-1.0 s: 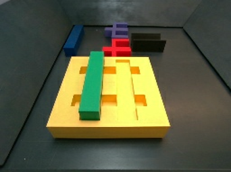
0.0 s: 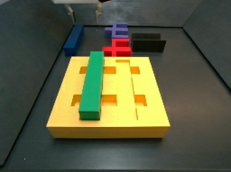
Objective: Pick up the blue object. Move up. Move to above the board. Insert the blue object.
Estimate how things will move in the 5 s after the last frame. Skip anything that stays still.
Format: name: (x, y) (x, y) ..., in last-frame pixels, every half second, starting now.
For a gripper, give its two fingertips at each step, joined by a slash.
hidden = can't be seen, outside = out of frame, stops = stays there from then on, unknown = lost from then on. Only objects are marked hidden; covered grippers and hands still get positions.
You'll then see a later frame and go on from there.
blue rectangular bar: (74, 40) (74, 40) (74, 40) (74, 40) (74, 40) (75, 40) (77, 39) (78, 39) (78, 37) (73, 22) (64, 0)
robot gripper: (74, 24)/(97, 23) (67, 28)/(90, 28) (66, 32)/(88, 32) (66, 37)/(87, 37) (66, 39)/(87, 39) (69, 39)/(86, 40) (73, 38)/(85, 39) (74, 37)/(86, 38) (74, 36)/(85, 36) (72, 26)/(83, 27) outside

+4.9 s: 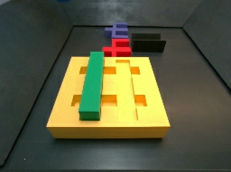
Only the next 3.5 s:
blue rectangular bar: (64, 0) hidden hidden hidden (122, 4) (136, 36) (136, 65) (129, 80)
robot gripper: outside outside outside outside outside (121, 29)/(145, 29) (122, 60)/(144, 60) (117, 77)/(138, 77)

